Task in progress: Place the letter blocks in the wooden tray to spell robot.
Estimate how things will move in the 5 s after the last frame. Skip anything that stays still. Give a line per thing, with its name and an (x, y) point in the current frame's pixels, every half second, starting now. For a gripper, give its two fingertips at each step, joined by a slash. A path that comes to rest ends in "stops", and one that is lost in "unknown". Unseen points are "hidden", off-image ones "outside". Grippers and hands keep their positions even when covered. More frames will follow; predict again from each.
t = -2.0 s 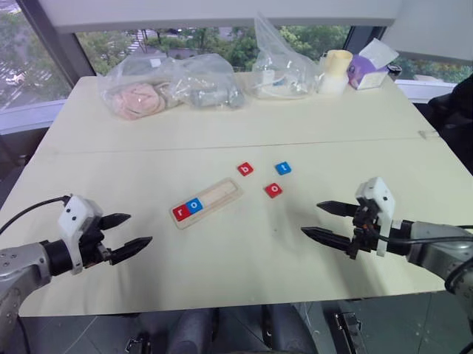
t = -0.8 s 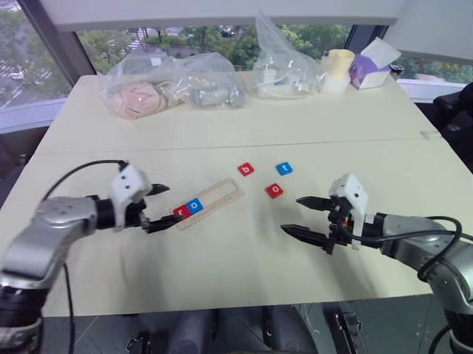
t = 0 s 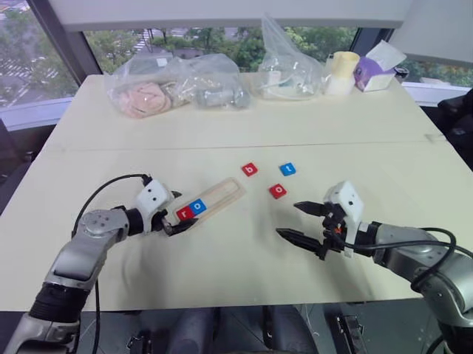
wooden tray: (209, 203) (208, 203) (208, 203) (214, 206) (226, 214) (233, 218) (227, 218) stops
red letter r block: (185, 214) (185, 215) (185, 215) (190, 214) (203, 214) (207, 216) (202, 217) stops
blue letter o block: (197, 206) (197, 207) (197, 207) (203, 209) (217, 212) (222, 216) (216, 216) stops
red letter b block: (249, 169) (249, 169) (249, 169) (249, 170) (249, 170) (247, 169) (242, 169) (244, 162) (269, 173) (308, 216) (303, 221)
red letter o block: (277, 191) (277, 191) (277, 191) (277, 191) (277, 191) (275, 191) (270, 190) stops
blue letter t block: (287, 169) (287, 169) (287, 169) (287, 170) (287, 170) (285, 169) (279, 167) (278, 167) hidden (276, 167) (277, 167)
left gripper: (183, 194)/(199, 219) (180, 198)/(197, 220) (180, 202)/(198, 225) (188, 205)/(200, 227) (202, 203)/(206, 230) (201, 198)/(203, 230) (173, 186)/(183, 215) (171, 183)/(191, 208) (186, 182)/(204, 208) (210, 191)/(224, 222) (204, 203)/(214, 236)
right gripper: (293, 204)/(276, 229) (292, 204)/(274, 229) (289, 205)/(272, 230) (291, 205)/(273, 229) (299, 204)/(280, 227) (297, 192)/(275, 211) (262, 158)/(243, 172) (244, 152)/(233, 164) (270, 163)/(260, 173) (310, 207)/(299, 213) (310, 209)/(291, 214)

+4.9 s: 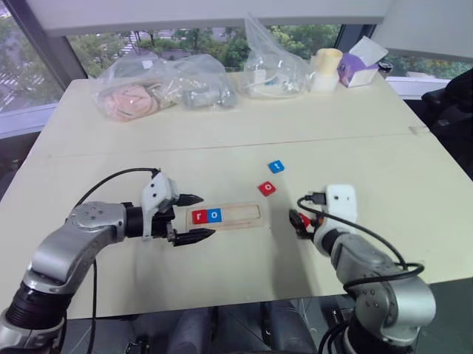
red letter b block: (302, 221) (304, 223) (304, 222) (264, 209) (238, 209) (231, 213) stops
left gripper: (204, 199)/(216, 231) (203, 216)/(206, 258) (196, 217)/(201, 256) (183, 210)/(190, 246) (179, 210)/(189, 243) (180, 210)/(192, 243) (181, 207)/(195, 239) (182, 204)/(196, 236) (184, 204)/(197, 235) (185, 204)/(199, 235) (194, 193)/(207, 224)
right gripper: (309, 210)/(290, 210) (313, 206)/(294, 231) (305, 213)/(295, 226) (261, 201)/(256, 216) (233, 200)/(232, 217) (225, 203)/(226, 221) (225, 197)/(227, 227) (231, 195)/(231, 227) (232, 190)/(231, 223) (239, 177)/(236, 210) (267, 176)/(252, 191)

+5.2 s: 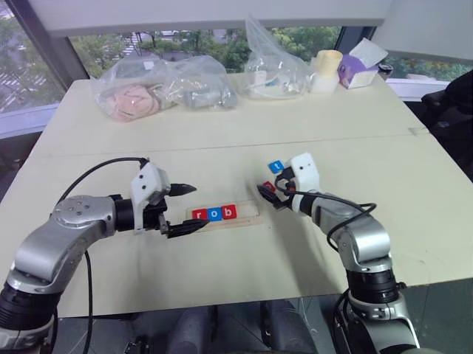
red letter o block: (268, 188) (272, 187) (293, 211) (285, 222) (285, 224) (288, 225) (281, 221) (255, 206) (245, 210) (240, 211) (239, 209)
left gripper: (197, 189)/(210, 221) (197, 192)/(210, 223) (213, 193)/(224, 226) (216, 193)/(227, 225) (205, 208)/(208, 247) (206, 216)/(208, 255) (202, 217)/(207, 256) (191, 213)/(197, 249) (192, 210)/(200, 244) (193, 209)/(204, 242) (197, 208)/(207, 242)
right gripper: (276, 176)/(257, 185) (272, 177)/(263, 185) (293, 201)/(284, 208) (295, 211)/(273, 216) (306, 201)/(293, 228) (292, 204)/(289, 235) (280, 213)/(280, 229) (253, 197)/(255, 214) (242, 203)/(245, 219) (238, 203)/(240, 219) (236, 197)/(238, 215)

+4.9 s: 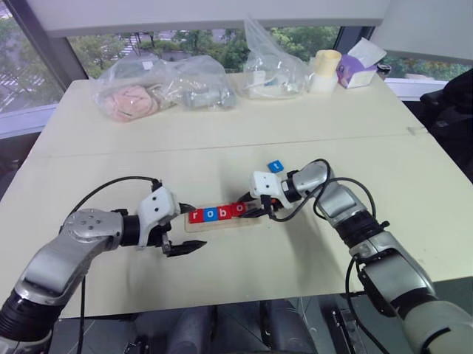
red letter o block: (239, 209) (241, 211) (241, 212) (241, 216) (240, 219) stops
blue letter t block: (275, 167) hidden hidden (274, 167) (275, 167) (276, 167) (285, 171) (298, 176) (310, 194) (300, 205) (301, 208)
left gripper: (197, 209)/(207, 242) (197, 207)/(208, 241) (191, 201)/(202, 231) (196, 195)/(206, 226) (197, 196)/(208, 226) (205, 176)/(220, 206) (204, 173)/(220, 202) (206, 178)/(221, 206) (212, 182)/(225, 212) (214, 182)/(227, 212) (211, 191)/(219, 225)
right gripper: (236, 201)/(239, 217) (236, 175)/(235, 204) (244, 171)/(239, 200) (243, 177)/(239, 206) (239, 180)/(236, 210) (264, 142)/(247, 164) (286, 148)/(268, 162) (298, 162)/(284, 173) (310, 187)/(300, 195) (303, 197)/(281, 200) (318, 182)/(298, 201)

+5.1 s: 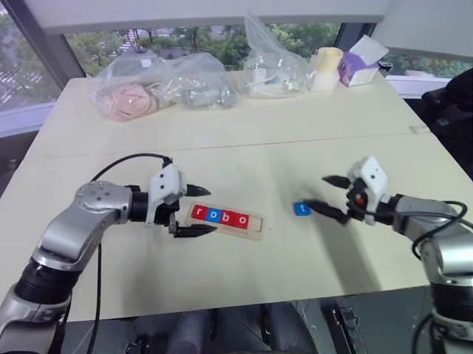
blue letter t block: (302, 209) (301, 208) (291, 211) (258, 216) (256, 220) (256, 221) (258, 221) (254, 221) (250, 219) (250, 220) (249, 225)
left gripper: (211, 193)/(217, 228) (213, 205)/(219, 243) (211, 207)/(219, 245) (200, 202)/(209, 238) (197, 211)/(206, 246) (201, 206)/(209, 240) (204, 202)/(213, 238) (205, 203)/(215, 238) (206, 201)/(215, 236) (205, 200)/(214, 233) (200, 205)/(209, 238)
right gripper: (321, 178)/(303, 201) (311, 196)/(307, 217) (291, 203)/(291, 219) (259, 209)/(258, 226) (257, 211)/(254, 228) (258, 213)/(254, 230) (259, 213)/(255, 230) (254, 212)/(250, 230) (253, 203)/(246, 225) (263, 177)/(250, 202) (260, 188)/(248, 213)

